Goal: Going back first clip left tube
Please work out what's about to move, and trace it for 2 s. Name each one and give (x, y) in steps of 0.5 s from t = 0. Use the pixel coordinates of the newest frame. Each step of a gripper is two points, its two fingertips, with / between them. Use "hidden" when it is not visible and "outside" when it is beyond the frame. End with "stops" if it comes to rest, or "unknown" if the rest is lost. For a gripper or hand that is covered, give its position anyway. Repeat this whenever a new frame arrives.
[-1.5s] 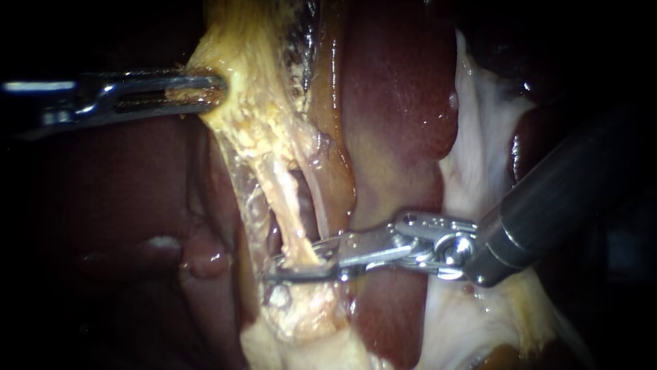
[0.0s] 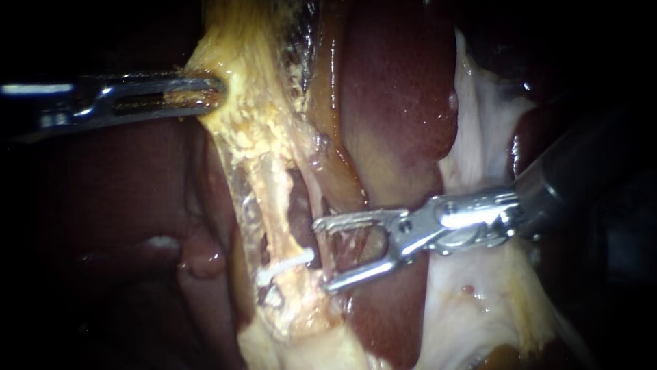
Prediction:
white surgical clip: (284, 266) (284, 266) (289, 266) (295, 266) (298, 266)
yellowish gallbladder tissue with tubes: (268, 144) (268, 144) (277, 146) (286, 149) (292, 150)
left gripper: (226, 85)/(219, 103) (226, 86)/(219, 104) (246, 88)/(239, 105) (265, 89)/(259, 107) (277, 89)/(271, 108)
right gripper: (314, 224)/(325, 288) (391, 164)/(399, 235) (389, 165)/(397, 237) stops

